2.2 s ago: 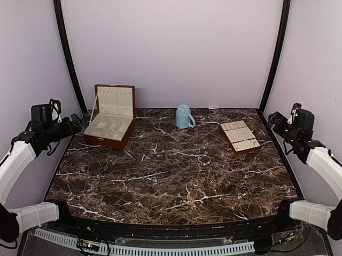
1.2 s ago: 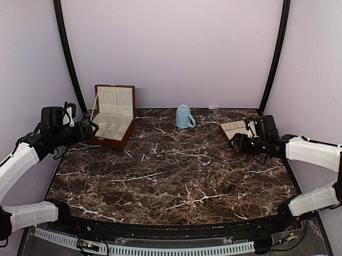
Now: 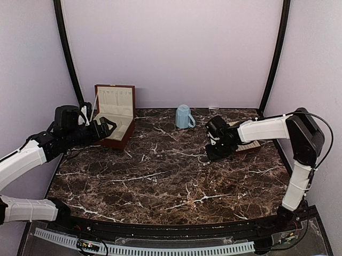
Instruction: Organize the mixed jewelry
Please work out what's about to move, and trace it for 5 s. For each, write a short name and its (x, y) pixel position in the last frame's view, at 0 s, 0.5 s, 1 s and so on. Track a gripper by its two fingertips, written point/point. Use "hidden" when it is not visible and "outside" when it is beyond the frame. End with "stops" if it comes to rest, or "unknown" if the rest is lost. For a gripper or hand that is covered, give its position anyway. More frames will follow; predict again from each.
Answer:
silver bangle bracelet: (204, 159) (204, 159) (203, 159) (188, 161) (172, 162) (168, 159) (167, 158) (166, 159) (166, 159) (165, 160) (158, 153)
robot's left gripper: (101, 133)/(116, 125) (101, 133)/(116, 126) (101, 133)/(116, 126) (104, 133)/(119, 124) (142, 153)/(156, 147) (154, 157)/(161, 151) (158, 155)/(163, 152) (160, 155)/(163, 153) stops
robot's right gripper: (209, 157)/(216, 156) (208, 160)/(212, 159) (209, 159)/(210, 159) (192, 162)/(193, 162) (177, 161)/(177, 161) (172, 156)/(172, 156) (171, 158)/(172, 158) (170, 158)/(171, 158) (170, 158)/(171, 158) (171, 158)/(171, 158) (171, 152)/(179, 151)

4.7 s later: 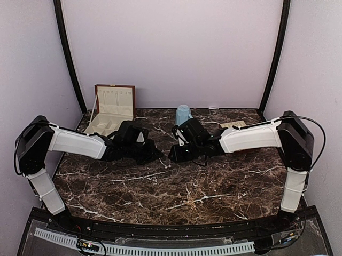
silver bangle bracelet: (165, 161) (152, 147) (130, 134) (104, 122) (108, 121) (118, 120) (122, 123) (123, 126) stops
robot's left gripper: (162, 156)/(163, 155) (152, 145)/(152, 144) (113, 121)/(114, 120) (100, 117)/(101, 117) (104, 116)/(105, 115) (117, 115)/(117, 115) (122, 120)/(122, 119) (123, 123)/(124, 123) (121, 124)/(126, 122) (117, 119)/(125, 117) (96, 105)/(109, 101)
robot's right gripper: (169, 157)/(175, 156) (177, 142)/(186, 142) (186, 133)/(196, 133) (191, 130)/(200, 131) (196, 128)/(205, 129) (197, 128)/(206, 129) (198, 127)/(207, 128) (198, 127)/(208, 128) (199, 126)/(208, 128) (201, 125)/(210, 127) (220, 127)/(231, 130)

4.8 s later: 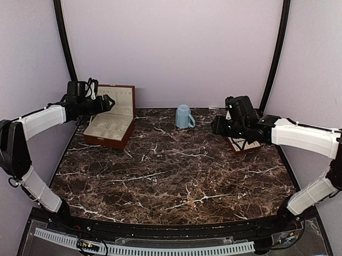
thin chain bracelet: (223, 162) (223, 162) (223, 162) (223, 162) (223, 162) (223, 162) (223, 162) (223, 162) (224, 161) (223, 159) (203, 162)
robot's left gripper: (102, 107)/(115, 103) (88, 117)/(102, 114) (83, 121)/(98, 121) (78, 119)/(94, 119) (79, 119)/(95, 119) (79, 118)/(95, 118) (78, 117)/(94, 117) (78, 117)/(94, 117) (78, 117)/(94, 117) (108, 135)/(123, 135) (134, 148)/(147, 147)
robot's right gripper: (212, 124)/(222, 126) (229, 140)/(240, 144) (237, 147)/(247, 151) (230, 158)/(237, 160) (225, 161)/(231, 162) (227, 162)/(232, 163) (227, 165)/(231, 166) (229, 165)/(229, 165) (232, 160)/(233, 160) (229, 152)/(229, 152) (206, 156)/(206, 156)

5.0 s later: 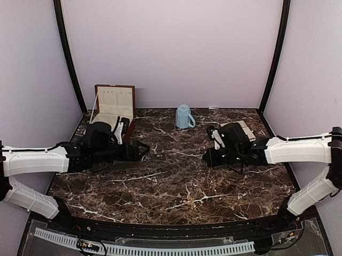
thin chain bracelet: (201, 163) (172, 165) (170, 166) (170, 167) (169, 168) (168, 168) (165, 168) (162, 166) (153, 161) (133, 152) (113, 141)
robot's left gripper: (135, 148)/(149, 148) (154, 156)/(165, 156) (160, 162)/(170, 163) (165, 164)/(171, 164) (167, 164)/(172, 164) (169, 163)/(171, 163) (168, 161)/(169, 162) (165, 160)/(166, 160) (158, 156)/(159, 157) (141, 150)/(142, 150) (112, 130)/(114, 130)
robot's right gripper: (203, 157)/(204, 157) (176, 160)/(176, 160) (174, 159)/(175, 159) (174, 158)/(174, 158) (172, 157)/(172, 156) (173, 156)/(173, 156) (174, 157)/(175, 157) (174, 156)/(181, 154) (184, 151)/(192, 149) (192, 150)/(200, 149) (196, 150)/(204, 149)

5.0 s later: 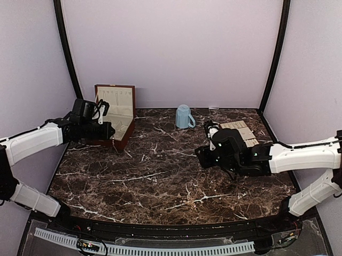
thin chain bracelet: (113, 142) (104, 130) (109, 125) (111, 123) (111, 121) (111, 121) (113, 123) (114, 125) stops
robot's left gripper: (114, 132)/(115, 132) (105, 121)/(106, 121) (108, 119)/(109, 119) (111, 118)/(112, 118) (111, 112)/(112, 112) (111, 113)/(112, 113) (113, 117)/(114, 117) (113, 120)/(114, 120) (113, 124)/(114, 124) (111, 124)/(114, 124) (110, 122)/(115, 123)
robot's right gripper: (196, 150)/(203, 149) (200, 149)/(207, 148) (202, 148)/(210, 147) (202, 149)/(210, 148) (201, 148)/(209, 147) stops

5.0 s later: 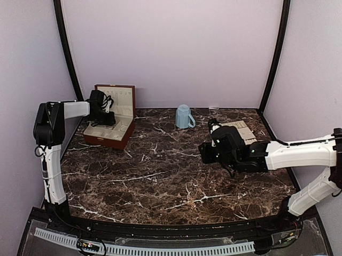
cream-lined jewelry tray: (239, 137) (239, 137) (239, 137) (239, 137) (239, 137) (239, 137) (239, 137) (239, 137) (238, 137) (235, 138) (222, 144)
robot's left gripper: (110, 122)/(115, 123) (101, 112)/(109, 111) (80, 111)/(92, 108) (75, 122)/(89, 121) (73, 124)/(87, 123) stops
robot's right gripper: (199, 147)/(208, 146) (201, 140)/(210, 139) (215, 131)/(224, 133) (241, 131)/(249, 135) (252, 137)/(257, 140) (247, 146)/(250, 148) (248, 145)/(254, 149) (248, 145)/(255, 150) (248, 146)/(253, 150) (248, 147)/(251, 149) (241, 151)/(245, 152)

